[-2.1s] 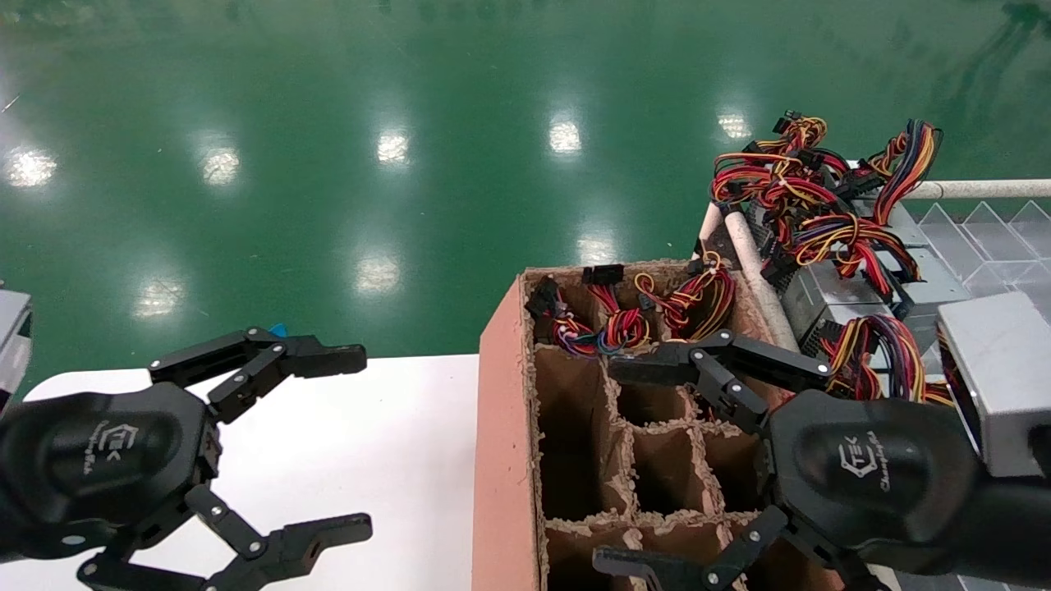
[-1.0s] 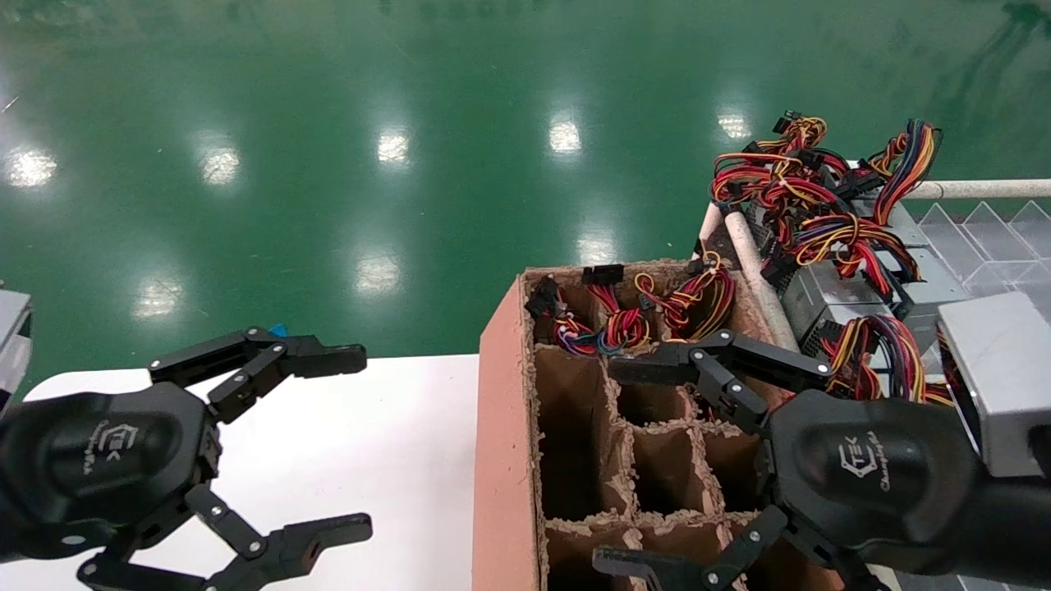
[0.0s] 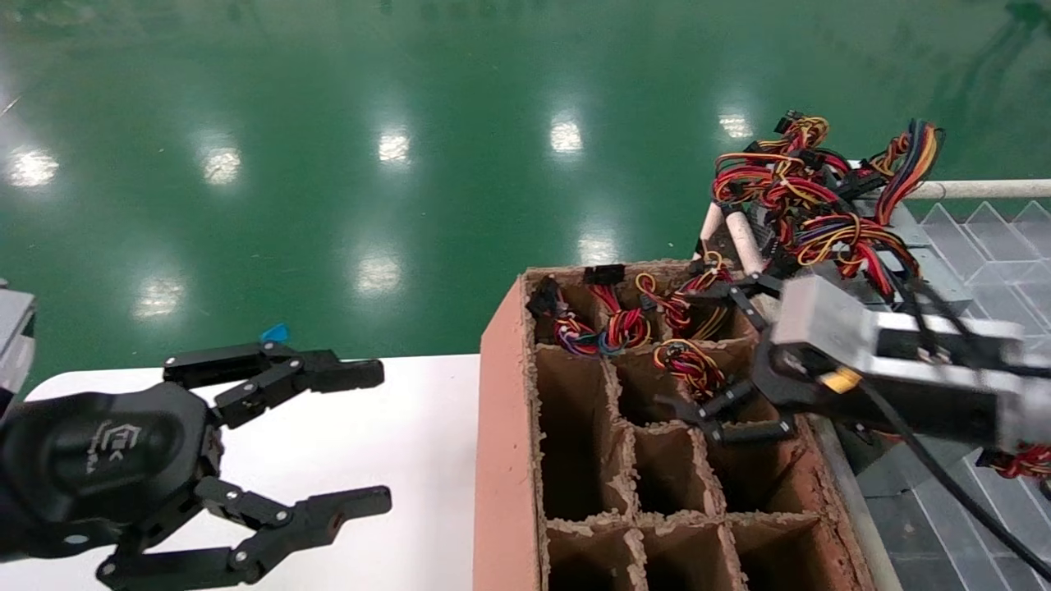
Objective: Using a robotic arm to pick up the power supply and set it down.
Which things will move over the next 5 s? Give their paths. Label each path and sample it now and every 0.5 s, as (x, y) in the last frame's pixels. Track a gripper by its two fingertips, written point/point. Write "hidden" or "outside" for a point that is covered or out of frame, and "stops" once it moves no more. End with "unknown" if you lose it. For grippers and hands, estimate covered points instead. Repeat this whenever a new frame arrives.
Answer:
grey power supply with coloured cables: (700, 376) (700, 376) (700, 376) (701, 371) (708, 355) (737, 316) (848, 192) (975, 140) (1039, 237) (1031, 299) (1019, 273)
left gripper: (383, 371)/(391, 499) (393, 401)/(399, 459) (396, 421)/(399, 438) stops
right gripper: (678, 295)/(655, 399) (674, 306)/(651, 394) (679, 322)/(660, 383) (684, 336)/(667, 366) (689, 299)/(675, 322) (725, 240)/(713, 256) (883, 96)/(873, 103) outside outside outside outside

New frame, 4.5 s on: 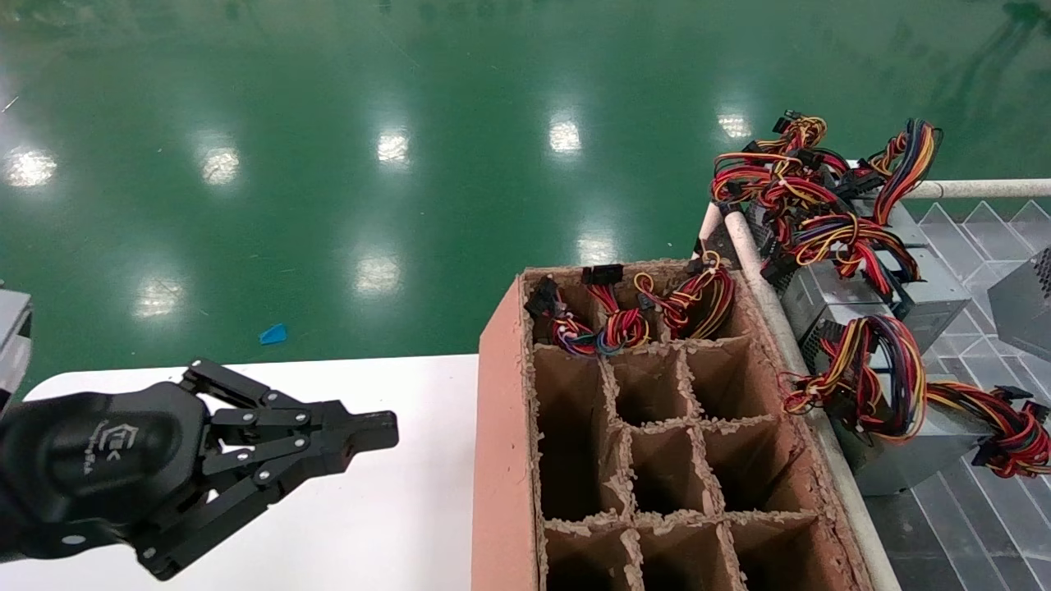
grey power supply with coloured cables: (1031, 299) (1019, 273) (1007, 248) (995, 230) (972, 212) (975, 217) (945, 195) (920, 179) stops
right gripper: outside outside outside (1021, 128)/(1013, 143) (994, 125)/(984, 140) (998, 123)/(988, 137) (947, 103)/(935, 115) (927, 95)/(915, 107) (916, 101)/(898, 118) (929, 69)/(885, 99) (929, 53)/(861, 57)

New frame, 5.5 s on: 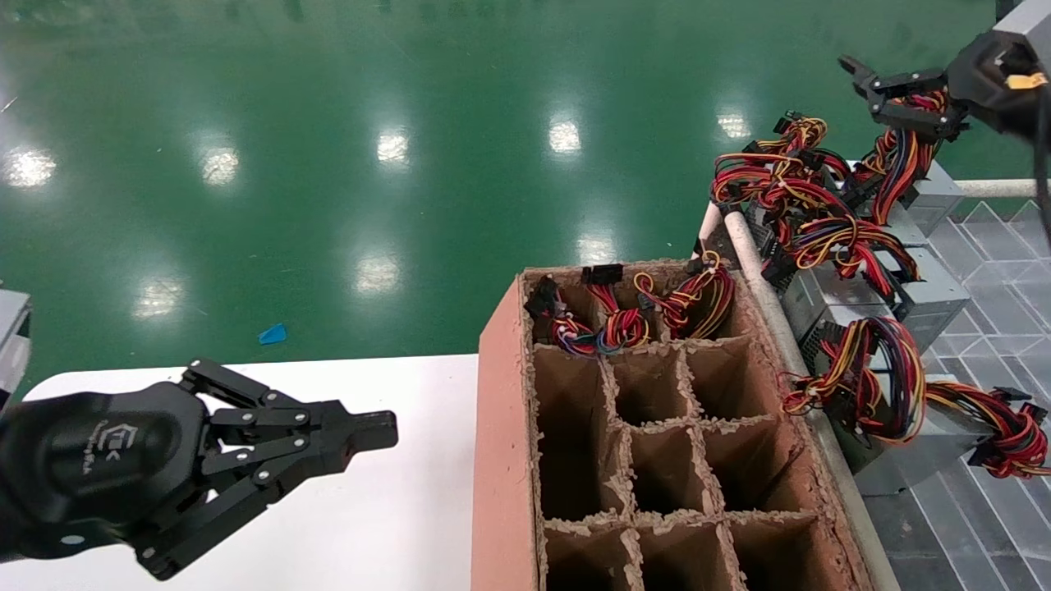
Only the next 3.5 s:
left gripper: (396, 424)/(397, 435) (394, 405)/(398, 454) (389, 386)/(396, 477) (374, 364)/(381, 512) (365, 358)/(371, 525) stops
right gripper: (893, 72)/(841, 61) (816, 90)/(757, 149) (731, 151)/(674, 273) (614, 378)/(594, 538) (602, 389)/(587, 587) (606, 373)/(593, 568) (609, 368)/(594, 560) (609, 366)/(594, 558)

